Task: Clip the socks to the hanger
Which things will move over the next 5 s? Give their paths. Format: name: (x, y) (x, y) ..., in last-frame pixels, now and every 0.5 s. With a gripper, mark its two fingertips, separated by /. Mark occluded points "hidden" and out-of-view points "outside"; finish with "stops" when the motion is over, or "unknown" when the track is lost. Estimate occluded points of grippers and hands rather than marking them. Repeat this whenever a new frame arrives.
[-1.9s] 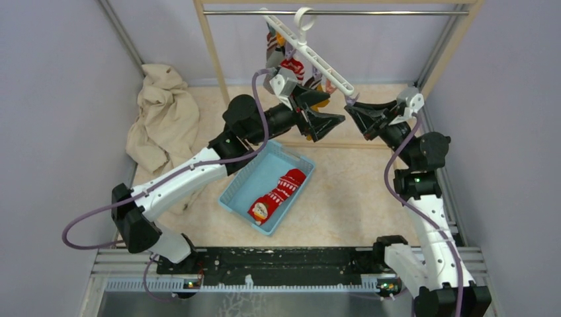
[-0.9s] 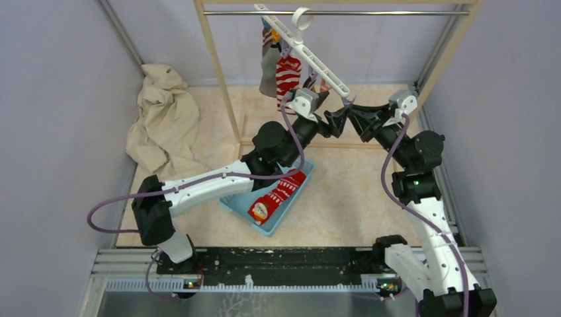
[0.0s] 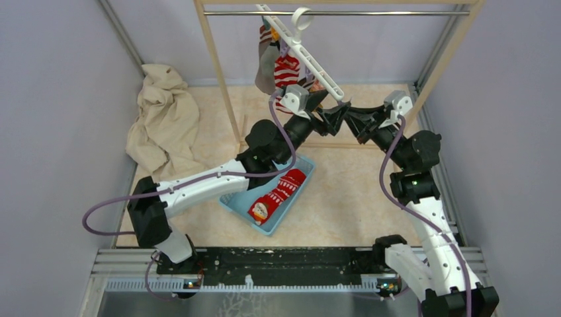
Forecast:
white clip hanger: (301, 51) (299, 50) (295, 49) (289, 48) (292, 53) (299, 62) (298, 57) (294, 50) (292, 51) (292, 50) (284, 49)
robot's left gripper: (329, 90)/(349, 101) (331, 90)/(349, 99) (339, 94)/(339, 95) (334, 93)/(336, 93) (330, 97)/(332, 99) (344, 113)/(346, 115) (340, 108)/(342, 110) (328, 99)/(330, 101) (328, 99)/(330, 100) (326, 97)/(328, 99) (323, 95)/(325, 96)
robot's right gripper: (342, 108)/(343, 107) (339, 109)/(341, 107) (338, 109)/(339, 108) (337, 111)/(350, 103) (339, 115)/(353, 111) (332, 122)/(343, 117) (330, 125)/(338, 120) (311, 137)/(319, 131) (295, 163)/(303, 156) (269, 185)/(277, 174) (267, 191)/(274, 180)

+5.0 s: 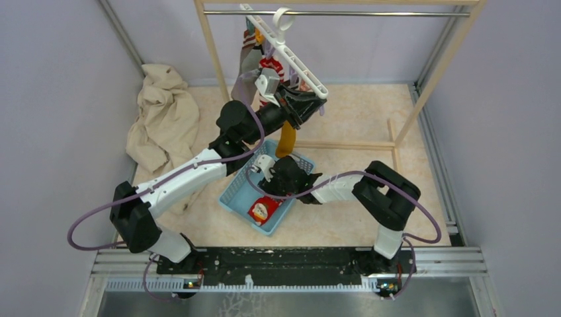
red patterned sock: (277, 196) (276, 197) (277, 195) (281, 179) (297, 163) (337, 160) (350, 177) (353, 184) (356, 185) (357, 185) (353, 182)
robot's left gripper: (323, 95)/(325, 97) (323, 95)/(324, 97) (323, 96)/(325, 98) (323, 97)/(325, 99) (323, 97)/(324, 99) (323, 98)/(324, 100) (320, 99)/(321, 101) (316, 100)/(318, 102) (313, 100)/(315, 102) (309, 100)/(311, 101) (308, 99)/(310, 101)
robot's right gripper: (266, 191)/(273, 180) (259, 193)/(266, 180) (260, 208)/(265, 194) (268, 191)/(268, 191) (294, 149)/(294, 149) (343, 141)/(343, 141) (345, 162)/(357, 165) (330, 167)/(344, 166) (322, 171)/(336, 167) (328, 168)/(331, 167) (330, 155)/(331, 155)

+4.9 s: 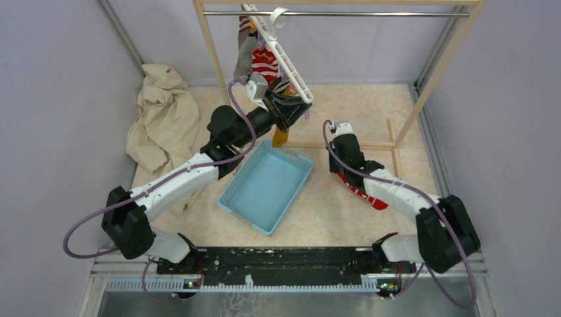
red patterned sock: (358, 185) (333, 172) (328, 175) hidden hidden hidden (310, 166) hidden (314, 169) (295, 171) (302, 154)
robot's right gripper: (332, 160)/(333, 160) (306, 159)/(307, 159) (301, 166)/(310, 162) (293, 165)/(306, 157) (301, 164)/(313, 155) (302, 164)/(310, 158) (310, 165)/(312, 163) (312, 156)/(313, 155) (313, 157)/(313, 157) (299, 160)/(300, 159) (310, 141)/(310, 140)

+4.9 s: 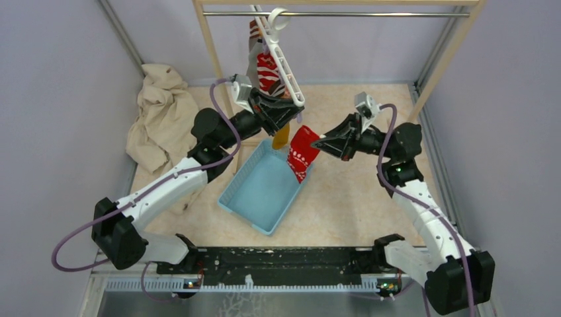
red patterned sock: (302, 152) (301, 161) (295, 156) (293, 149) (293, 145) (294, 149) (296, 148) (298, 145) (301, 142) (302, 140) (310, 132)
robot's left gripper: (302, 103)/(303, 105) (303, 103)/(304, 105) (304, 104)/(304, 106) (302, 104)/(303, 106) (301, 104)/(302, 106) (302, 104)/(303, 106) (302, 104)/(303, 106) (302, 106)/(303, 108) (303, 108)/(304, 110) (300, 102)/(307, 117) (289, 98)/(303, 116)
robot's right gripper: (310, 142)/(310, 141) (308, 147)/(308, 146) (300, 141)/(299, 140) (296, 133)/(296, 132) (296, 129)/(295, 128) (298, 131)/(298, 131) (297, 132)/(297, 131) (304, 124)/(304, 124) (305, 121)/(304, 120) (305, 120)/(304, 120) (308, 124)/(302, 109)

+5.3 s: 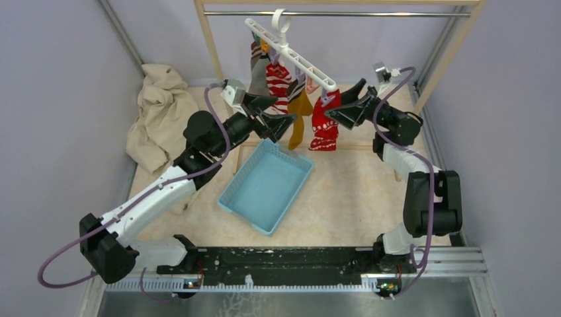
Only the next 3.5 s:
red patterned sock: (325, 121) (337, 100) (346, 89) (343, 97) (339, 101) (334, 101) (328, 107) (324, 109)
white clip hanger: (289, 53) (288, 49) (289, 46) (289, 48) (289, 46) (290, 41) stops
wooden rack with metal rail: (328, 77) (328, 77) (328, 77) (328, 77) (326, 73) (324, 66) stops
robot's left gripper: (278, 98)/(296, 114) (268, 119)/(285, 124) (250, 139)/(270, 140) (234, 137)/(253, 130) (229, 141)/(247, 132) (231, 132)/(247, 121) (233, 134)/(249, 125) (241, 137)/(259, 135)
robot's right gripper: (324, 110)/(323, 100) (348, 101)/(362, 95) (350, 129)/(362, 131) (359, 146)/(367, 152) (357, 143)/(360, 146) (354, 132)/(357, 134) (352, 141)/(356, 144) (344, 151)/(350, 154)

